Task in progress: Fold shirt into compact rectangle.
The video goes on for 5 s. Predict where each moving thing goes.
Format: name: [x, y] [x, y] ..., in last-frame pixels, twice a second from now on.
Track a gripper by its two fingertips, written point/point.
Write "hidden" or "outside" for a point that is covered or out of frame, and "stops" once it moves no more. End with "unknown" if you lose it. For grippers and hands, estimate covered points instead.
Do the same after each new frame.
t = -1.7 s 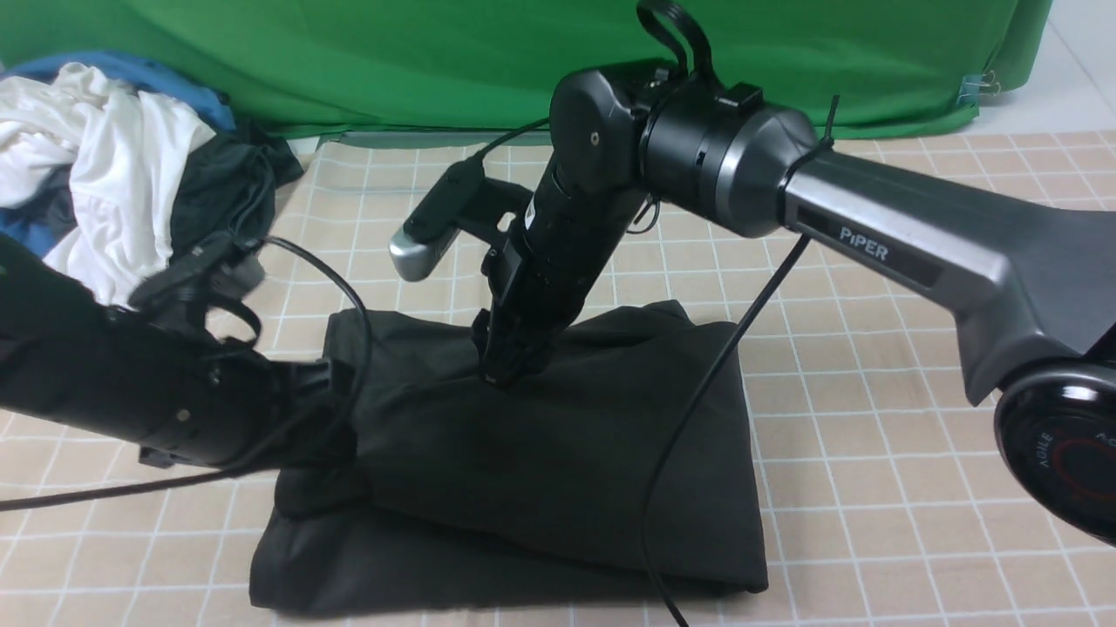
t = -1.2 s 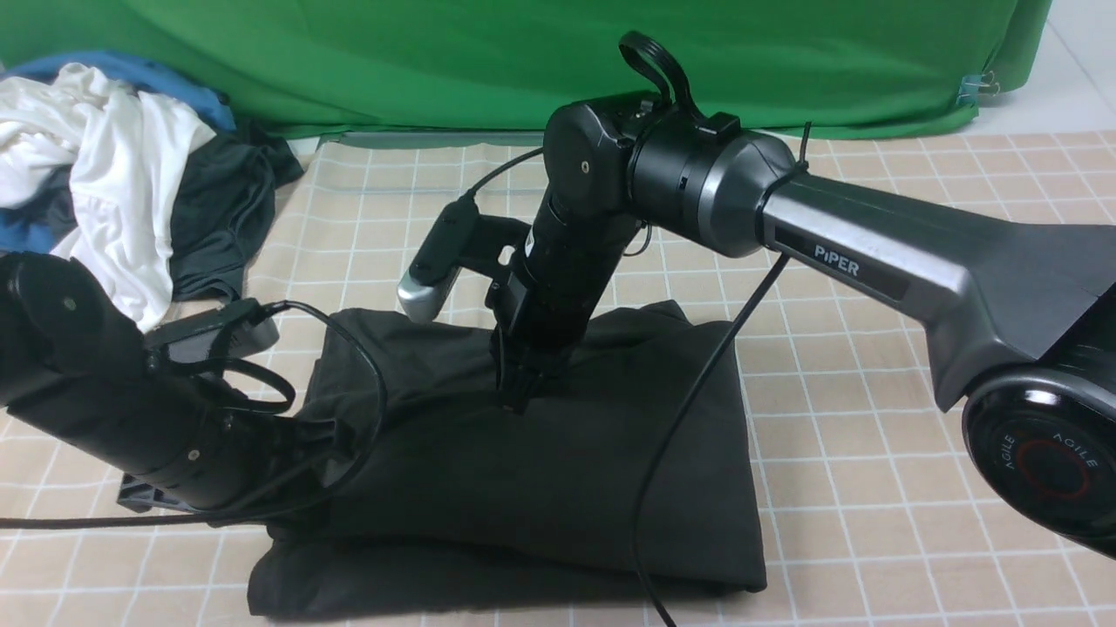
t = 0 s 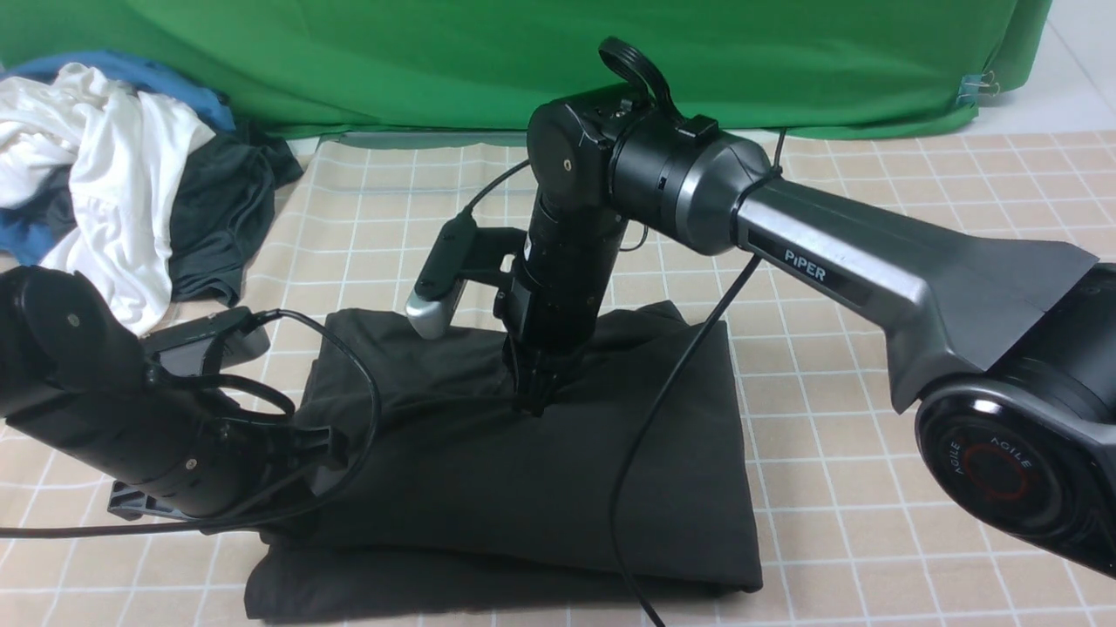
black shirt: [520, 462] [519, 462] [518, 463] [509, 460] [495, 458] [495, 458] [495, 458] [495, 458] [496, 458] [495, 452] [492, 436]
robot's left gripper: [306, 519]/[308, 518] [306, 519]/[308, 518] [305, 518]/[308, 518] [305, 514]/[307, 514] [305, 511]/[307, 510] [304, 513]/[306, 513] [288, 489]/[291, 489] [306, 508]/[309, 508] [317, 526]/[319, 526] stops
robot's right gripper: [525, 403]/[530, 388] [511, 357]/[512, 352] [482, 433]/[493, 395] [482, 360]/[484, 352] [456, 339]/[459, 331] [490, 325]/[508, 279] [627, 257]/[659, 228] [626, 321]/[662, 279] [626, 339]/[660, 294] [661, 330]/[664, 324] [664, 283]/[666, 276]

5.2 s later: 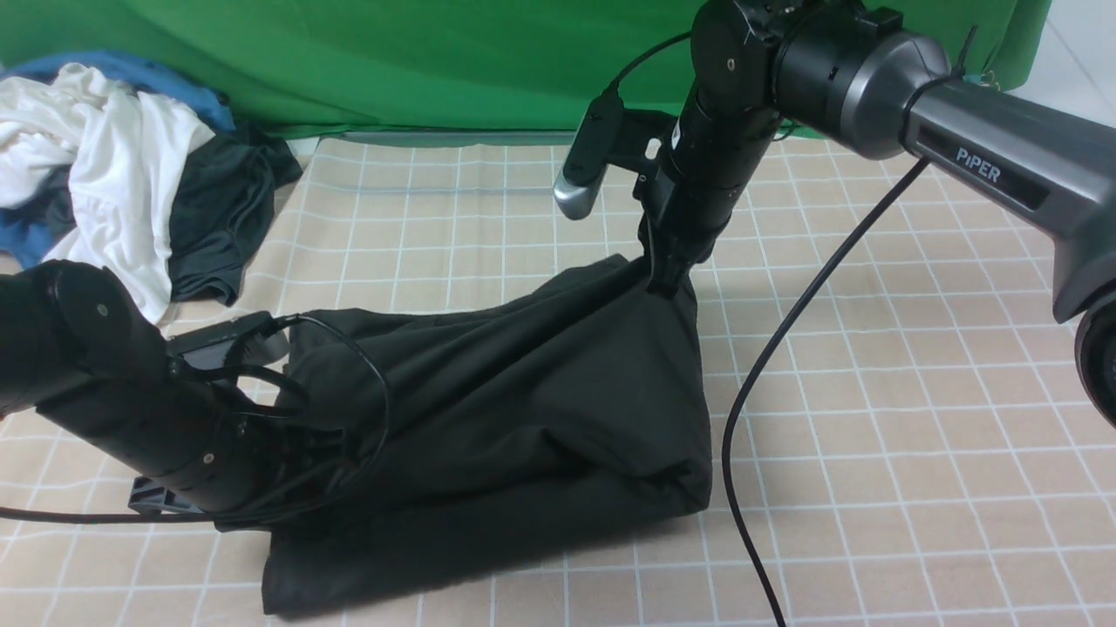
black shirt: [490, 430] [486, 427] [486, 427] [486, 427] [486, 427] [485, 430] [483, 433] [483, 439] [474, 444] stops
robot's left gripper: [318, 526]/[321, 525] [309, 513]/[312, 512] [282, 474]/[285, 474] [236, 494]/[316, 486] [315, 505]/[320, 505] [289, 504]/[294, 504] [253, 490]/[258, 490] [227, 504]/[241, 505] [193, 375]/[257, 372] [286, 373]/[326, 375] [309, 385]/[355, 395]
robot's right gripper: [659, 269]/[662, 262] [652, 241]/[679, 203] [730, 287]/[734, 283] [708, 392]/[726, 377] [697, 431]/[733, 392] [648, 461]/[681, 403] [652, 421]/[664, 397] [686, 460]/[693, 444] [673, 379]/[689, 355] [650, 341]/[656, 333] [638, 328]/[646, 317]

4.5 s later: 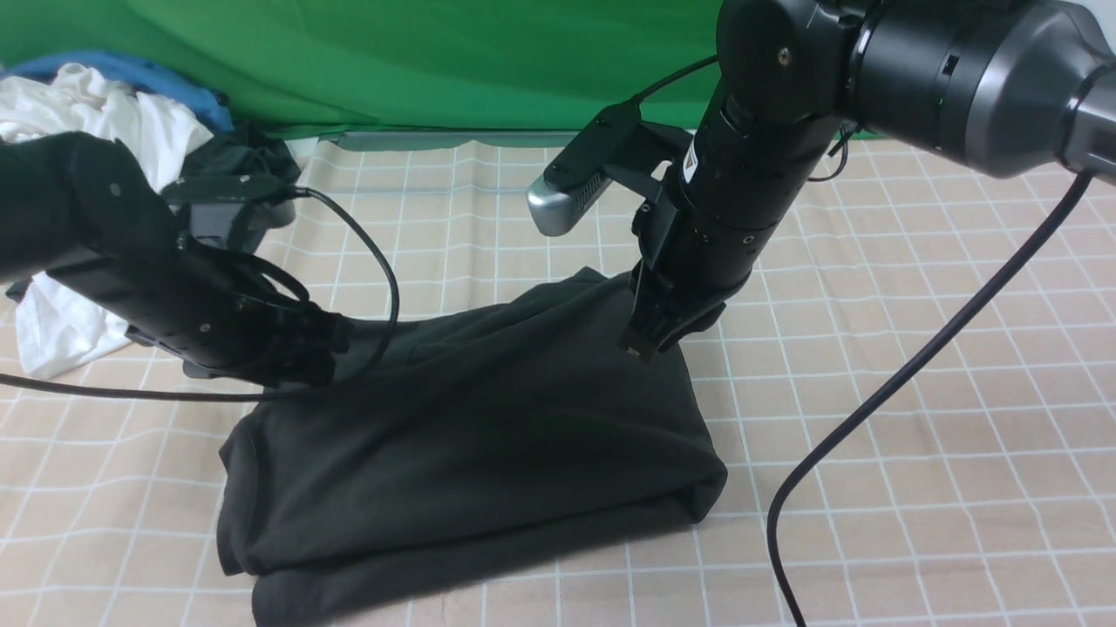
robot's left gripper: [286, 373]/[326, 375] [309, 385]/[355, 395] [340, 401]/[344, 402] [306, 370]/[311, 371] [244, 336]/[281, 343] [466, 409]/[468, 409] [436, 429]/[439, 429] [401, 533]/[404, 532] [350, 476]/[352, 476] [327, 527]/[329, 527] [315, 553]/[318, 553]
robot's right gripper: [650, 341]/[656, 333] [638, 328]/[646, 317] [633, 325]/[643, 312] [626, 322]/[637, 307] [633, 343]/[644, 329] [631, 391]/[634, 388] [624, 452]/[627, 450] [671, 438]/[674, 436] [708, 450]/[711, 447] [664, 458]/[667, 456] [734, 476]/[737, 473]

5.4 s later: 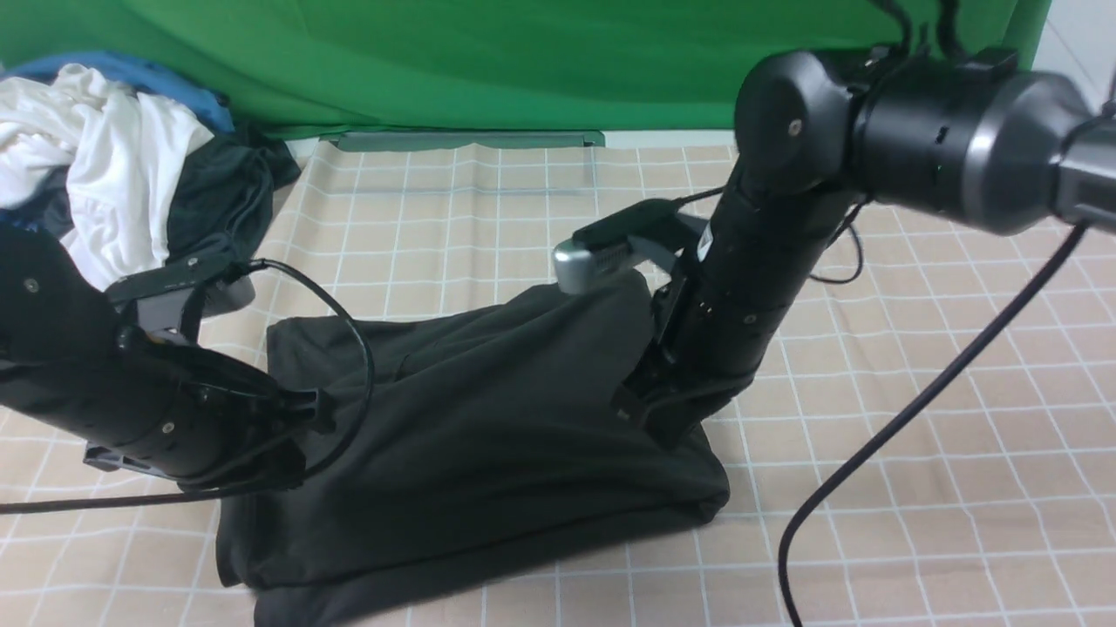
black shirt: [473, 444] [473, 444] [473, 444] [473, 444] [473, 444] [473, 444] [473, 444] [473, 444] [473, 444] [480, 439] [569, 398]
robot's left gripper: [294, 474]/[297, 474] [292, 513]/[295, 512] [185, 385]/[188, 384] [225, 407]/[251, 399] [122, 266]/[124, 266] [28, 362]/[32, 362] [51, 411]/[55, 412] [52, 429]/[56, 430] [55, 437]/[59, 438] stops
robot's right gripper: [660, 439]/[664, 436] [695, 504]/[699, 502] [768, 313]/[772, 309] [935, 164]/[941, 159] outside outside [978, 279]/[984, 276] [742, 246]/[752, 242] [607, 274]/[664, 259] [603, 311]/[621, 309] [715, 257]/[731, 257]

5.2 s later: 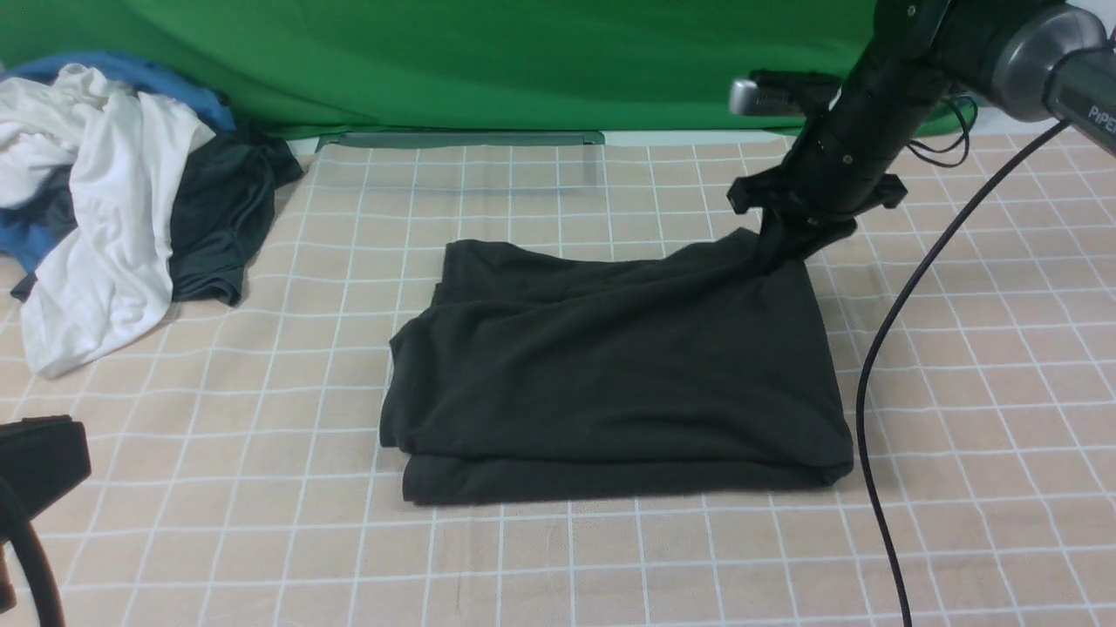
robot's left gripper: [59, 445]/[63, 446] [50, 421]/[54, 421] [19, 362]/[23, 362] [18, 359]/[22, 359] outside outside [49, 512]/[53, 512] [61, 530]/[65, 530] stops
robot's right gripper: [760, 265]/[777, 264] [816, 176]/[855, 170] outside outside outside outside outside outside outside outside outside

